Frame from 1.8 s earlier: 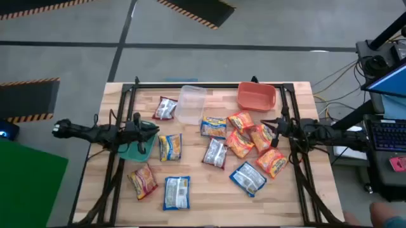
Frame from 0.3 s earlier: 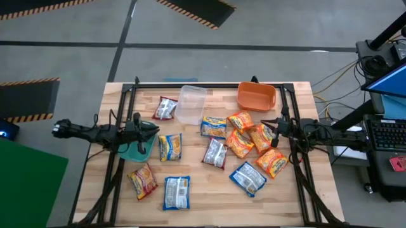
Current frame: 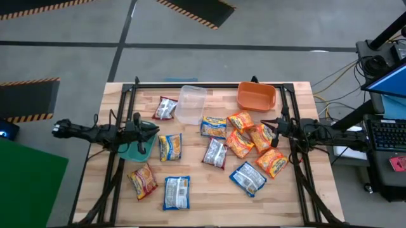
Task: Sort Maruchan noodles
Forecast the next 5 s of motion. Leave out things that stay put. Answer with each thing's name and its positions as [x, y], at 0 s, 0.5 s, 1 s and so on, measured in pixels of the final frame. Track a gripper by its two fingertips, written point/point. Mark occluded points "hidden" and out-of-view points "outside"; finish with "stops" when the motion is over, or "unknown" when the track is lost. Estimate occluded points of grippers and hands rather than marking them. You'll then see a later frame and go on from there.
robot's left gripper: [159, 128]/[160, 129] [159, 128]/[160, 129] [159, 128]/[160, 129] [159, 128]/[160, 129] [159, 128]/[160, 129] [155, 123]/[155, 124] [147, 113]/[147, 114] [161, 115]/[161, 116] [184, 125]/[185, 127] [193, 144]/[193, 145] [190, 143]/[191, 144]
robot's right gripper: [259, 123]/[259, 123] [259, 123]/[259, 123] [259, 123]/[259, 123] [259, 123]/[259, 123] [259, 123]/[259, 123] [259, 121]/[259, 121] [261, 109]/[261, 109] [256, 105]/[256, 105] [260, 102]/[260, 102] stops

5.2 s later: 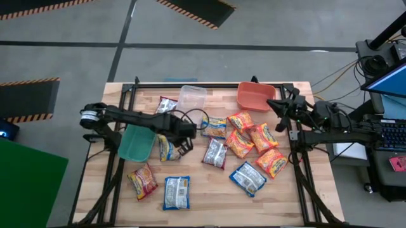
robot's left gripper: [178, 139]/[179, 141] [179, 135]/[179, 141] [171, 131]/[173, 140] [173, 135]/[175, 143] [173, 138]/[174, 143] [175, 139]/[175, 139] [185, 115]/[185, 116] [195, 87]/[195, 87] [196, 87]/[196, 88] stops

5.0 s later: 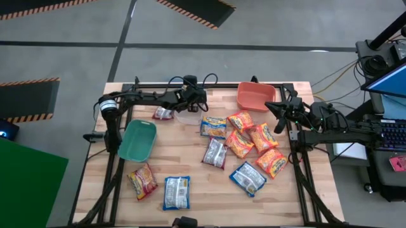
orange noodle packet: [241, 122] [241, 122] [241, 122] [241, 122] [241, 122] [241, 122] [241, 122] [241, 122] [241, 118] [241, 114] [244, 105]
robot's left gripper: [197, 89]/[197, 90] [195, 86]/[196, 92] [203, 112]/[204, 119] [210, 129]/[210, 136] [212, 128]/[212, 135] [211, 124]/[210, 131] [199, 117]/[200, 125] [187, 110]/[189, 118] [187, 110]/[189, 118] [188, 110]/[190, 119] [186, 107]/[189, 115]
robot's right gripper: [258, 106]/[258, 106] [258, 106]/[258, 106] [255, 109]/[255, 109] [247, 114]/[247, 114] [240, 124]/[240, 123] [249, 136]/[249, 128] [246, 133]/[245, 125] [244, 132]/[243, 124] [243, 128]/[243, 127] [243, 123]/[243, 123] [241, 105]/[241, 105]

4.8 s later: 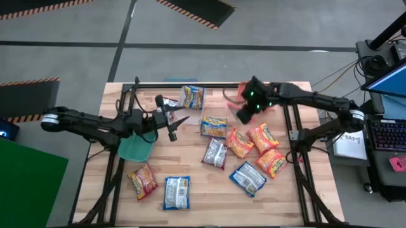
orange noodle packet: [241, 111] [249, 96] [253, 89] [251, 91] [249, 91] [247, 94] [247, 98] stops
robot's left gripper: [187, 107]/[189, 115] [184, 104]/[187, 112] [179, 98]/[184, 105] [179, 98]/[184, 105] [179, 98]/[184, 105] [179, 98]/[184, 104] [179, 98]/[184, 105] [183, 101]/[187, 108] [196, 111]/[199, 117] [201, 129]/[202, 133] [201, 144]/[201, 147]
robot's right gripper: [241, 111]/[241, 111] [249, 92]/[249, 92] [255, 83]/[255, 83] [251, 87]/[251, 87] [251, 88]/[251, 88] [248, 88]/[250, 90] [243, 83]/[246, 83] [239, 116]/[241, 113] [238, 129]/[240, 126] [234, 128]/[236, 125] [230, 143]/[231, 138]

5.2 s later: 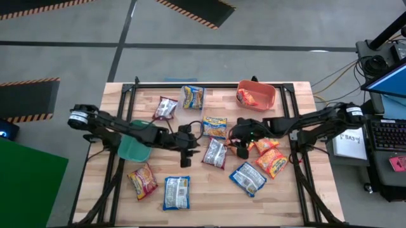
dark red noodle packet: [215, 153] [215, 153] [215, 153] [215, 153] [215, 152] [214, 152] [211, 148] stops
robot's left gripper: [200, 146]/[200, 151] [199, 152]/[199, 160] [196, 166]/[197, 174] [195, 169]/[195, 177] [195, 167]/[196, 175] [198, 163]/[199, 171] [200, 153]/[202, 164] [203, 143]/[205, 154] [207, 143]/[208, 154] [208, 143]/[209, 151] [209, 146]/[209, 148]
robot's right gripper: [227, 145]/[227, 140] [224, 158]/[222, 148] [229, 167]/[225, 158] [227, 162]/[224, 153] [221, 163]/[218, 154] [217, 158]/[217, 158] [215, 152]/[215, 152] [212, 146]/[212, 146] stops

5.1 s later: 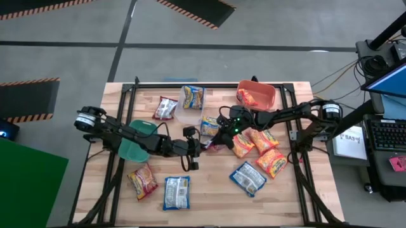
dark red noodle packet: [211, 146] [208, 146] [167, 131] [150, 129] hidden hidden hidden hidden hidden hidden hidden
robot's left gripper: [209, 147]/[209, 147] [205, 146]/[205, 146] [166, 125]/[166, 125] [145, 124]/[145, 124] [138, 130]/[138, 131] [138, 130]/[138, 130] [147, 132]/[148, 132] [151, 136]/[153, 136] [154, 130]/[160, 133] [155, 125]/[160, 130] [142, 138]/[144, 139]
robot's right gripper: [210, 143]/[210, 141] [214, 130]/[213, 126] [220, 121]/[218, 115] [216, 127]/[216, 121] [215, 129]/[214, 124] stops

